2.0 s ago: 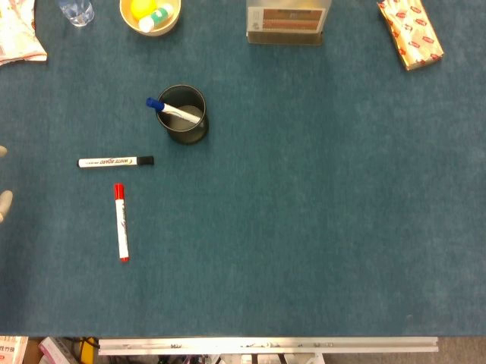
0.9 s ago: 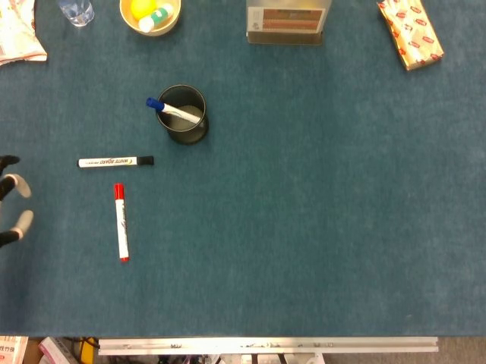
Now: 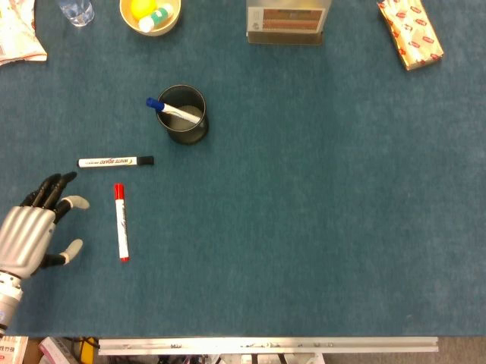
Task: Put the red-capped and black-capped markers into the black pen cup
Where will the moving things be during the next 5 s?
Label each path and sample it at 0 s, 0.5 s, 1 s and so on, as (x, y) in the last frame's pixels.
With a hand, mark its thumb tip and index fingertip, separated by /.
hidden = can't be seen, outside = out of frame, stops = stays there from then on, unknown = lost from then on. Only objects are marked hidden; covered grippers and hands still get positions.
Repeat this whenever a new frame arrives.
red-capped marker: (121, 222) (121, 222) (121, 222) (123, 222) (127, 221) (131, 223) (131, 223) (132, 223) (133, 223) (144, 222) (153, 212)
five-fingered robot hand: (80, 241)/(87, 206) (105, 246)/(115, 187) (116, 246)/(131, 187) (119, 245)/(135, 187) (127, 245)/(143, 189) (137, 244)/(155, 186) (127, 242)/(148, 184) (126, 248)/(149, 191) (134, 252)/(160, 196) (166, 243)/(194, 191) (163, 240)/(192, 186)

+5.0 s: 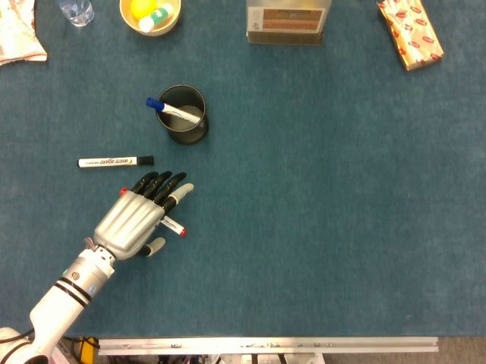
red-capped marker: (153, 212) (153, 213) (153, 213) (154, 208) (154, 208) (154, 209) (154, 209) (154, 208) (154, 209) (151, 208) (148, 196)
five-fingered robot hand: (163, 240)/(192, 186) (168, 240)/(199, 188) (172, 234)/(202, 183) (175, 224)/(203, 172) (173, 224)/(194, 190) (170, 228)/(185, 207) (171, 227)/(182, 211) (172, 224)/(180, 214) (174, 224)/(181, 217) (172, 224)/(177, 217) (168, 210)/(172, 203)

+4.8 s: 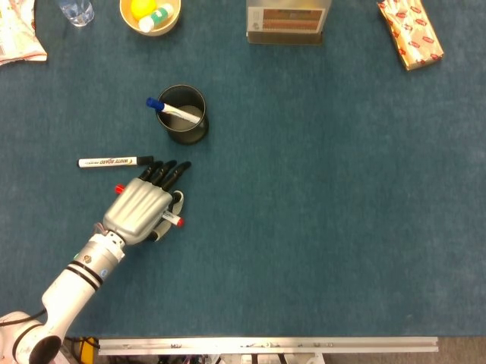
red-capped marker: (150, 206) (146, 182) (145, 159) (147, 130) (162, 116) (174, 115) (185, 115) (189, 107) (186, 102) (187, 108) (189, 113)
five-fingered robot hand: (169, 221)/(174, 214) (167, 195)/(170, 187) (166, 170)/(168, 161) (169, 140)/(170, 130) (183, 125)/(184, 113) (195, 122)/(196, 110) (206, 121)/(207, 108) (208, 111)/(207, 98) (199, 103)/(197, 89) (199, 108)/(191, 74) (193, 122)/(186, 80)

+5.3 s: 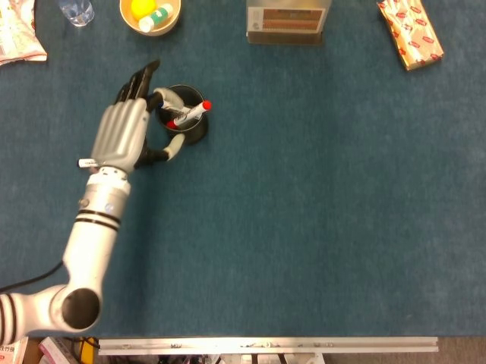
five-fingered robot hand: (182, 136)/(181, 107) (145, 158)/(149, 137) (132, 167)/(136, 147) (127, 169)/(129, 151) (126, 170)/(128, 152) (127, 170)/(128, 152) (124, 170)/(125, 153) (123, 169)/(124, 154) (121, 169)/(122, 155) (120, 169)/(120, 158) (118, 169)/(119, 160)

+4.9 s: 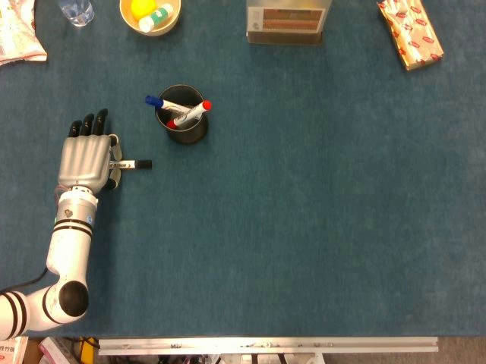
black-capped marker: (114, 165) (115, 165) (118, 163) (135, 137) (156, 113) (178, 104) (188, 102) (186, 105) (188, 111) (191, 121) (196, 116)
five-fingered robot hand: (118, 169)/(118, 160) (118, 170)/(119, 161) (122, 168)/(123, 158) (138, 142)/(138, 131) (160, 118)/(159, 106) (182, 110)/(178, 97) (191, 108)/(189, 96) (188, 111)/(186, 99) (190, 118)/(187, 105) (196, 127)/(182, 77) (180, 141)/(168, 82)

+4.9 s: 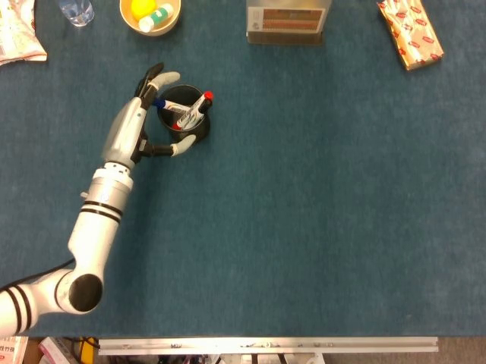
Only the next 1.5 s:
five-fingered robot hand: (194, 136)/(178, 76) (124, 159)/(126, 109) (56, 187)/(65, 148) (18, 210)/(21, 176)

